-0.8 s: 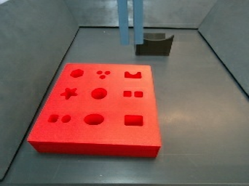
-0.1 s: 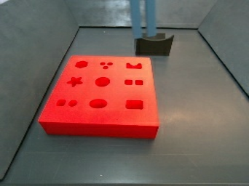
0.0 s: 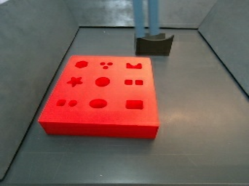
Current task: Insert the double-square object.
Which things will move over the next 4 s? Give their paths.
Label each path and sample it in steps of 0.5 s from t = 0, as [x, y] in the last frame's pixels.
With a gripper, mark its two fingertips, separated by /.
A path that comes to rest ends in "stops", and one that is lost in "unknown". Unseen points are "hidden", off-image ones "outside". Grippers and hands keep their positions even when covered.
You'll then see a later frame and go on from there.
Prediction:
blue double-square peg: [146, 2] [151, 11] [154, 22] [148, 38] [140, 46] [136, 49] [135, 54] [135, 64] [136, 69]
gripper: outside outside [164, 2]/[141, 6] [156, 29]/[136, 31] [148, 33]/[128, 33] [145, 38]/[126, 38] [144, 42]/[125, 41] [143, 59]/[125, 59] [144, 62]/[127, 61]

